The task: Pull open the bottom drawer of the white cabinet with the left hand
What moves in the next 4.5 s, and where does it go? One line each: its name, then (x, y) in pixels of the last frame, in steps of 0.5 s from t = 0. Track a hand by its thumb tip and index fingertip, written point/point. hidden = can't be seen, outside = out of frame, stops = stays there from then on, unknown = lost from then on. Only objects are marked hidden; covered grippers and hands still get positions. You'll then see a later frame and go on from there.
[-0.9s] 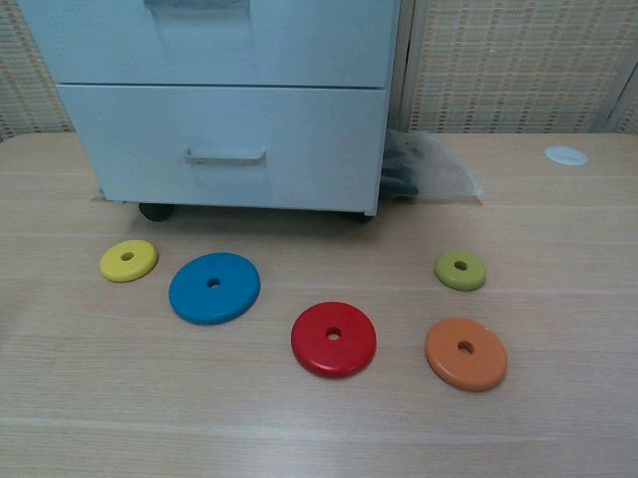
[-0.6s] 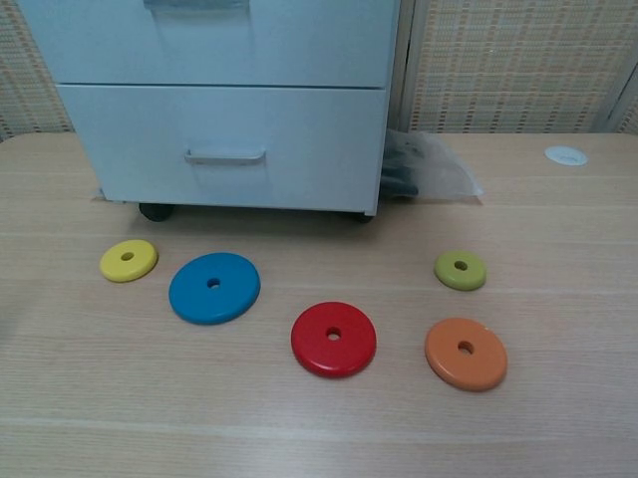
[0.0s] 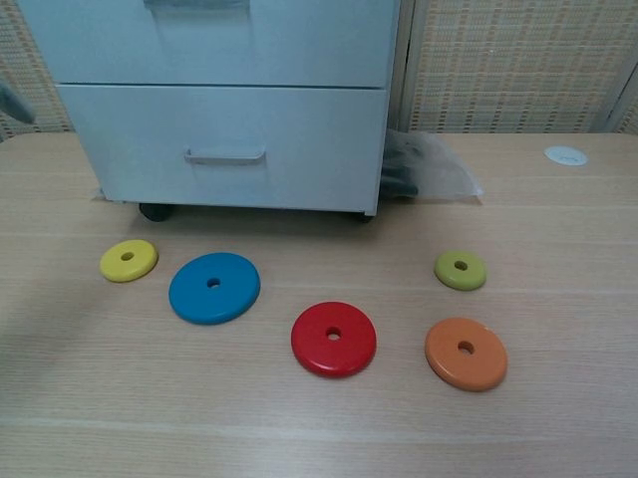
white drawer with metal handle: (231, 148) (231, 148) (231, 148) (231, 149) (224, 155) (214, 167) (205, 179) (201, 187) stops
robot hand: (0, 164)/(33, 121) (133, 152)/(190, 116) (185, 168)/(234, 143) (188, 178)/(233, 155) (178, 191)/(226, 173) (154, 212)/(211, 197) (132, 234)/(197, 220) (111, 232)/(181, 213) outside outside

